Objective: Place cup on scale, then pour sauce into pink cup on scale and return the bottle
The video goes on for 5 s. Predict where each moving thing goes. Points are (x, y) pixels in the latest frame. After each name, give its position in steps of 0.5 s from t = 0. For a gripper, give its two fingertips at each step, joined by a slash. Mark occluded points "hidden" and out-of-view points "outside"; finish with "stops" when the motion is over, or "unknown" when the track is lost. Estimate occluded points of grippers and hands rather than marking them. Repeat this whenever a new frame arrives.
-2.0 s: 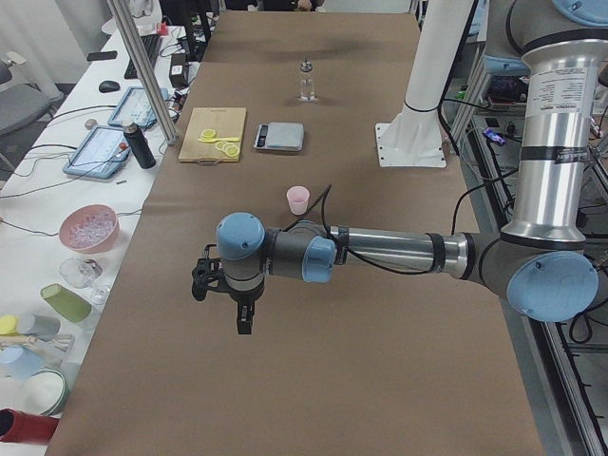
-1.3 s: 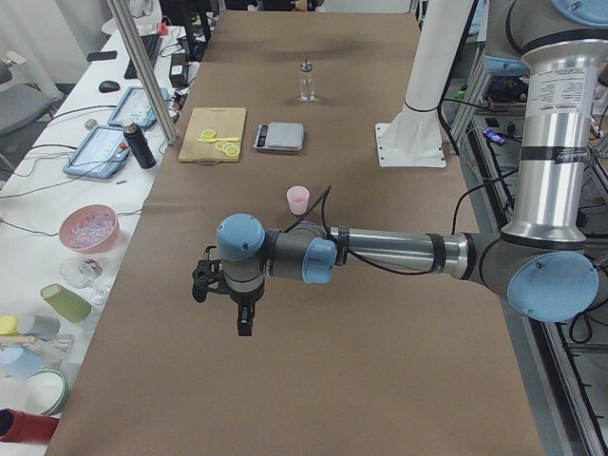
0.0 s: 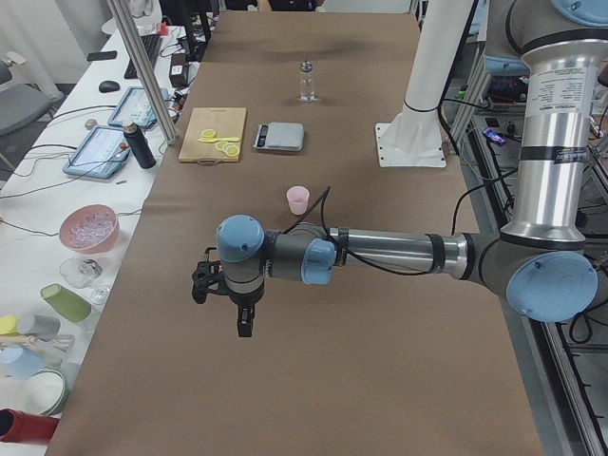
pink cup: (298, 199) (298, 199) (298, 199) (298, 199) (298, 199) (298, 199) (298, 199) (298, 199) (297, 196) (289, 173) (284, 132)
robot's left gripper: (248, 331)/(252, 296) (248, 333)/(252, 298) (247, 327)/(250, 293) (244, 279)/(244, 250) (270, 226)/(268, 202) (290, 207)/(287, 187) (292, 211)/(290, 191) (297, 211)/(295, 195) (299, 204)/(299, 202) (291, 180)/(290, 179) (286, 137)/(286, 137)
robot's right gripper: (295, 9)/(298, 2) (294, 9)/(297, 2) (294, 9)/(297, 2) (292, 9)/(294, 2) (290, 9)/(293, 2) (290, 9)/(293, 2) (290, 9)/(293, 2) (290, 9)/(293, 2) (290, 9)/(293, 2) (288, 8)/(290, 1) (282, 4)/outside

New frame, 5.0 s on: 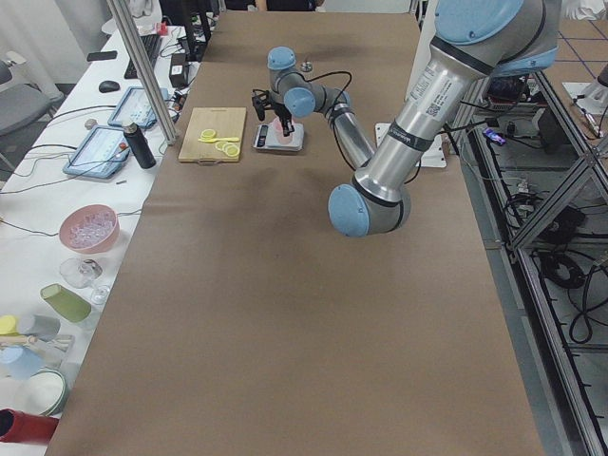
robot's left gripper: (286, 136)/(286, 136) (282, 118)/(282, 118) (286, 125)/(286, 124) (287, 128)/(287, 128) (281, 130)/(277, 118) (278, 138)/(272, 120) (277, 148)/(271, 129) (276, 151)/(271, 133) (276, 155)/(271, 137) stops
robot's right gripper: (281, 4)/outside (276, 2)/outside (274, 3)/outside (275, 11)/(271, 5) (277, 11)/(272, 4) (289, 23)/(283, 15) (306, 38)/(299, 31) (318, 51)/(312, 43) (322, 61)/(316, 52) (323, 72)/(317, 62) (320, 81)/(314, 71)

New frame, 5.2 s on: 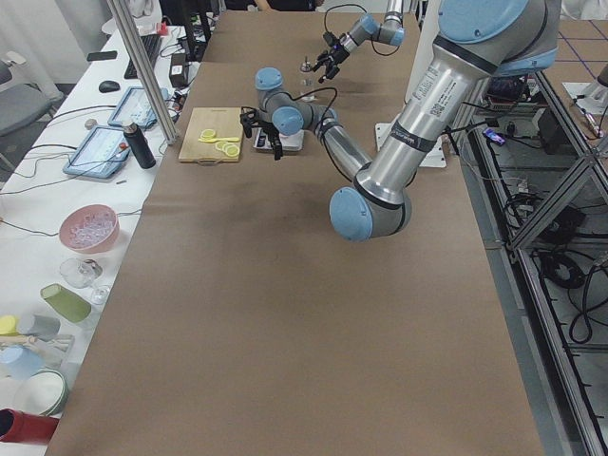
clear glass sauce bottle: (307, 82) (307, 82) (307, 82) (307, 82) (306, 81) (305, 80) (297, 73) (288, 67) (280, 63) (275, 71) (273, 77)
robot's left gripper: (277, 160)/(271, 142) (277, 160)/(271, 142) (274, 160)/(269, 142) (272, 161)/(267, 143) (272, 161)/(267, 143) (271, 161)/(266, 143) (265, 161)/(260, 142) (246, 186)/(246, 166) (229, 221)/(236, 200) (230, 238)/(236, 216) (229, 245)/(235, 224)
robot's right gripper: (319, 82)/(313, 72) (316, 81)/(311, 70) (312, 81)/(306, 70) (308, 83)/(302, 72) (307, 83)/(301, 72) (303, 81)/(299, 73) (292, 76)/(288, 66) (283, 69)/(278, 56) (277, 72)/(272, 58) (272, 83)/(267, 68) (269, 87)/(265, 73)

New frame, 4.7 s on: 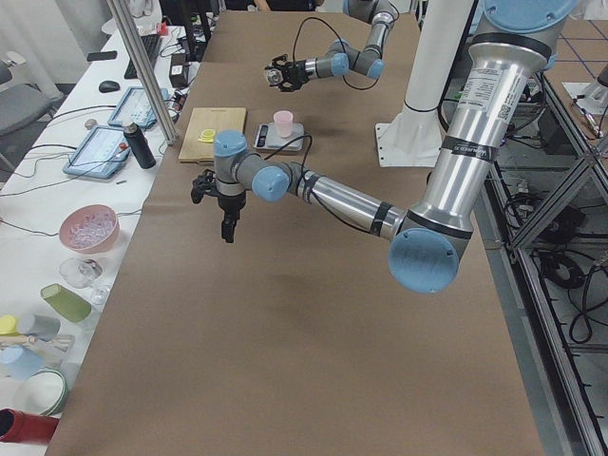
clear glass sauce bottle: (273, 75) (273, 78) (273, 82) (272, 81) (272, 80) (272, 80) (271, 83) (270, 74) (269, 63) (268, 54) (270, 58)
robot's left gripper: (230, 242)/(236, 220) (227, 250)/(234, 228) (227, 256)/(233, 234) (226, 260)/(232, 238) (225, 262)/(231, 240) (223, 261)/(230, 239) (220, 257)/(227, 235) (216, 250)/(223, 229) (212, 244)/(220, 223) stops
robot's right gripper: (270, 84)/(265, 69) (270, 90)/(266, 76) (271, 93)/(268, 79) (269, 90)/(267, 77) (269, 89)/(267, 77) (269, 89)/(267, 76) (269, 93)/(267, 78) (267, 80)/(263, 65) (265, 62)/(262, 50) (263, 54)/(263, 46) (264, 58)/(265, 52)

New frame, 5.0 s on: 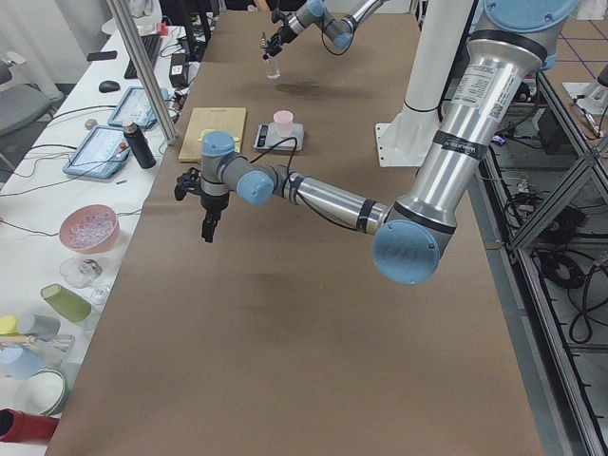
robot's right gripper: (265, 59)/(265, 52) (266, 62)/(266, 55) (265, 62)/(266, 56) (264, 60)/(265, 53) (266, 63)/(266, 56) (266, 65)/(267, 57) (267, 65)/(267, 58) (267, 66)/(268, 59) (269, 67)/(269, 56) (280, 61)/(279, 50) (293, 41)/(292, 32)

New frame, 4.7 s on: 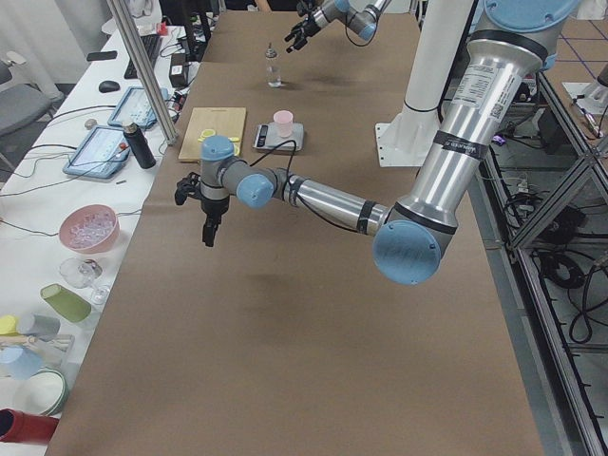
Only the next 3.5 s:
robot's left gripper: (210, 246)/(218, 225) (210, 246)/(218, 225) (201, 247)/(209, 225) (190, 281)/(200, 254) (212, 321)/(219, 289) (225, 311)/(229, 279) (234, 319)/(239, 287) (235, 320)/(240, 288)
robot's right gripper: (287, 52)/(286, 42) (293, 31)/(291, 22) (277, 8)/(276, 1) (285, 5)/outside (300, 9)/outside (299, 8)/outside (303, 7)/outside (305, 6)/outside

